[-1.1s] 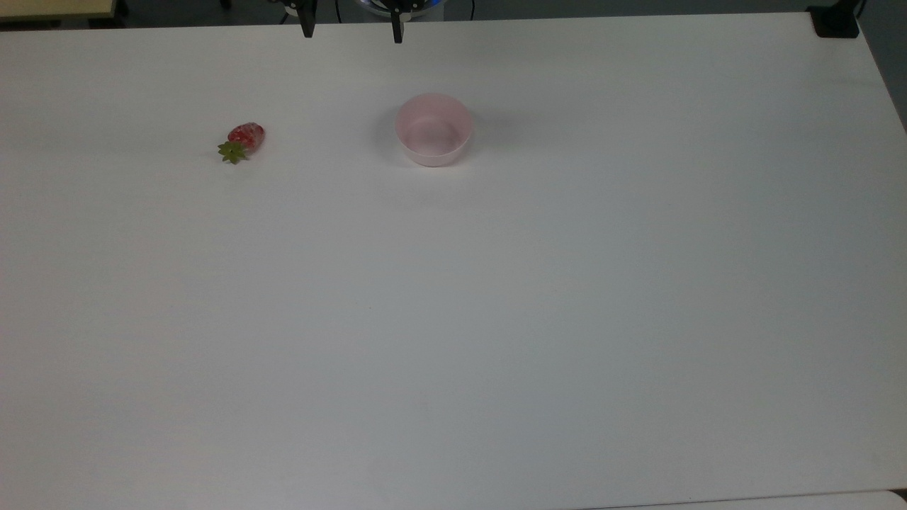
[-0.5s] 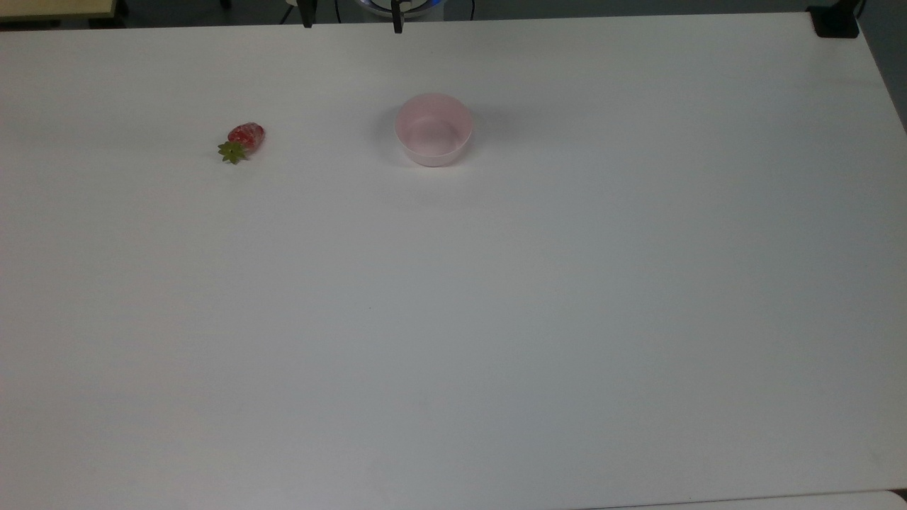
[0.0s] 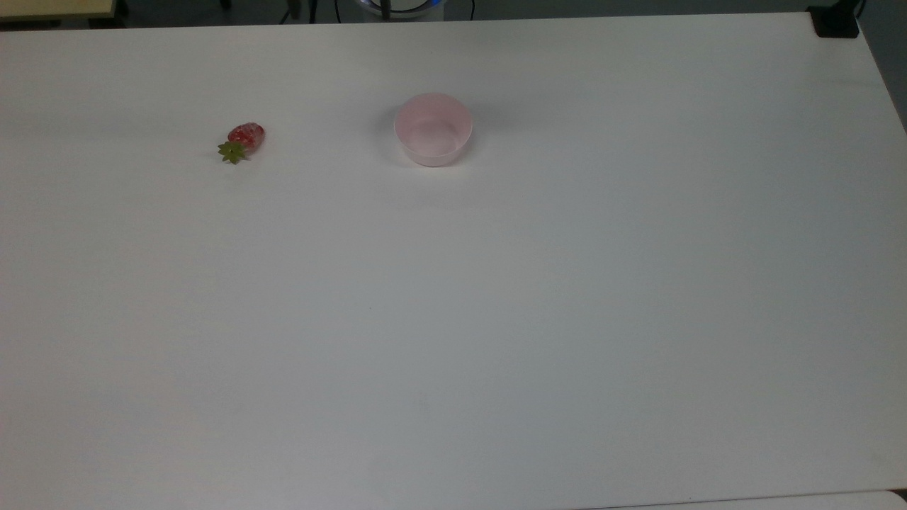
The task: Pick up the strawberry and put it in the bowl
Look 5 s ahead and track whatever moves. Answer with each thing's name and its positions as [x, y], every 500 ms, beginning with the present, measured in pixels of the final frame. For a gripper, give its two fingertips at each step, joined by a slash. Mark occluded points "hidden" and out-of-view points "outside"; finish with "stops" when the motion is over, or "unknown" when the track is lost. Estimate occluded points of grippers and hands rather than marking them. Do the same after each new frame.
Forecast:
red strawberry: [242, 142] [242, 142] [242, 142] [242, 142] [242, 142] [296, 125] [401, 103] [424, 131] stops
black robot gripper: [295, 18]/[385, 21] [224, 34]/[308, 32] [201, 81]/[271, 89] [205, 109]/[264, 124] [229, 135]/[266, 149] [284, 121]/[315, 131] [381, 99]/[419, 99] [394, 112]/[447, 120] [370, 48]/[444, 62] outside [268, 16]/[356, 27]

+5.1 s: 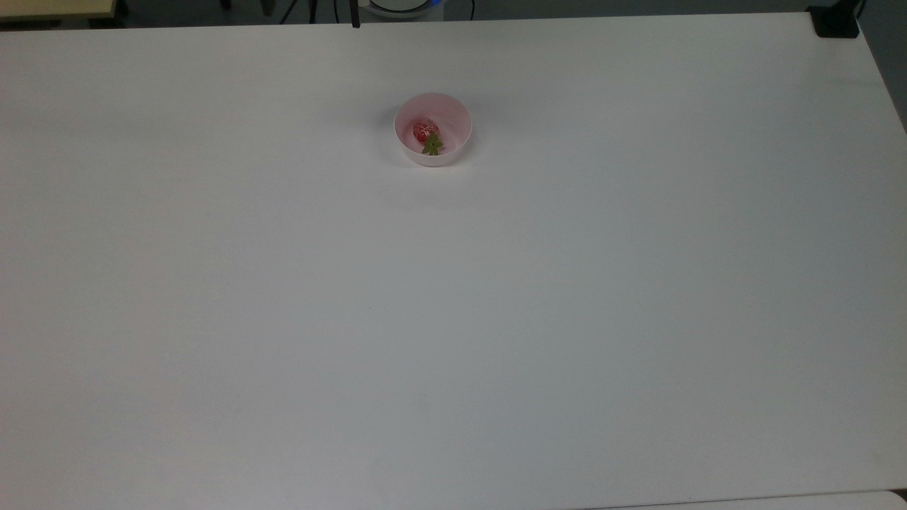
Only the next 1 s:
black robot gripper: [268, 16]/[356, 27] [249, 18]/[339, 26] [244, 20]/[333, 27]

